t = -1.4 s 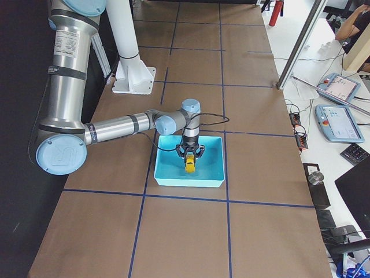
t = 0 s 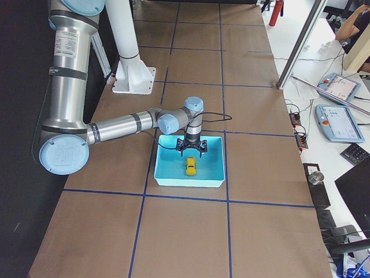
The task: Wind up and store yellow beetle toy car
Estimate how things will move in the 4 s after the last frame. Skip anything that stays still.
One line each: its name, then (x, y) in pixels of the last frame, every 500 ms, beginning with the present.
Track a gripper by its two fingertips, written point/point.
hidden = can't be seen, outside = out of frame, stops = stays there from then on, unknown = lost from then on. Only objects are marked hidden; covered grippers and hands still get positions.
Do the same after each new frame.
robot's right gripper: (183, 156)/(200, 157) (183, 161)/(201, 168) (180, 178)/(189, 197) (181, 187)/(180, 209) (189, 186)/(181, 207) stops

